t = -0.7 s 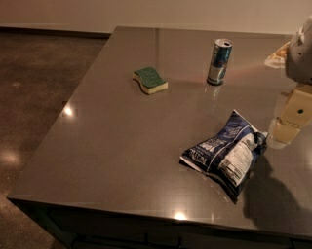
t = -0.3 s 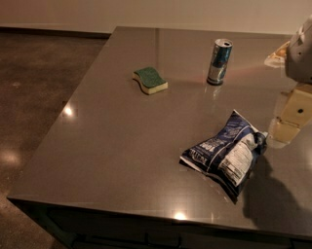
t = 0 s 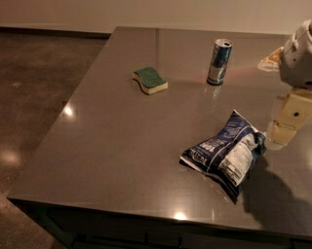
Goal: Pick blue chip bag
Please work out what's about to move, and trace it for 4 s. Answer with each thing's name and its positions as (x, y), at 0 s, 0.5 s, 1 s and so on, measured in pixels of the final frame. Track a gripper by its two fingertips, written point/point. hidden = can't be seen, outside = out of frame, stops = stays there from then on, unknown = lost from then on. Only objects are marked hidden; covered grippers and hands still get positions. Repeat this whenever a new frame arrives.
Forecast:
blue chip bag: (228, 154) (228, 154) (228, 154) (228, 154) (228, 154) (227, 152) (225, 148) (226, 140) (232, 124)
robot gripper: (258, 66)/(270, 148) (241, 83)/(268, 161) (231, 94)/(266, 171) (223, 103)/(264, 178) (218, 113)/(256, 180) (216, 126)/(244, 175) (220, 134)/(236, 162) (224, 131)/(235, 147) (230, 114)/(239, 128)

